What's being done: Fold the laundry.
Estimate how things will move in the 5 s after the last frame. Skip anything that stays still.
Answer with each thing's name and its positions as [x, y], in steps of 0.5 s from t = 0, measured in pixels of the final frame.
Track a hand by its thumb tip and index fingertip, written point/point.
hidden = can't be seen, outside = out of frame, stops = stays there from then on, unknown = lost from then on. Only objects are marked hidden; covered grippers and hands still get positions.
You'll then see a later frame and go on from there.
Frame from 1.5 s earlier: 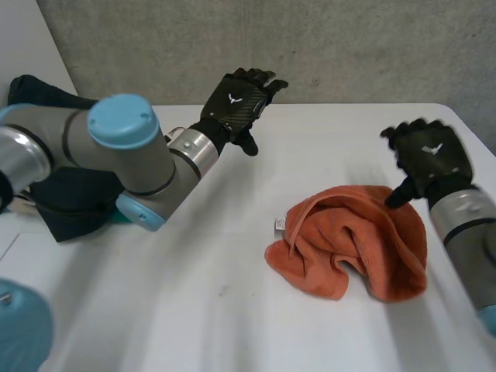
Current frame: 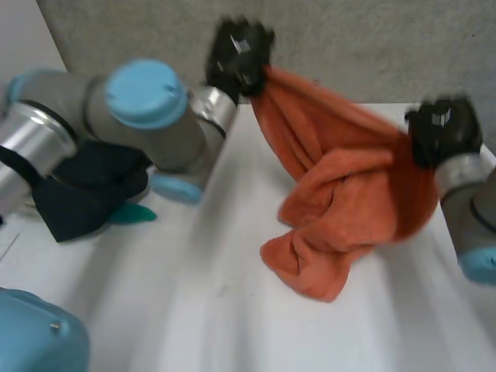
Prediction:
orange towel: [343, 186] [310, 198] [294, 206] [295, 205] [282, 200] [260, 196] [265, 98] [218, 111] [193, 108] [190, 139] [247, 158]
left black robot hand: [260, 84]/[268, 67] [196, 144]/[203, 126] [152, 179]/[159, 161] [140, 173]/[147, 156] [120, 160]/[125, 143] [83, 151]/[87, 132] outside [109, 71]/[113, 53] [102, 22]/[113, 11] outside outside
right black robot hand: [417, 155]/[409, 130] [364, 216]/[348, 165] [361, 231]/[335, 176] [401, 195]/[372, 164] [395, 188]/[375, 170] outside outside [426, 124]/[423, 82] [341, 164]/[334, 111] [342, 151]/[339, 124] [397, 131]/[388, 110]

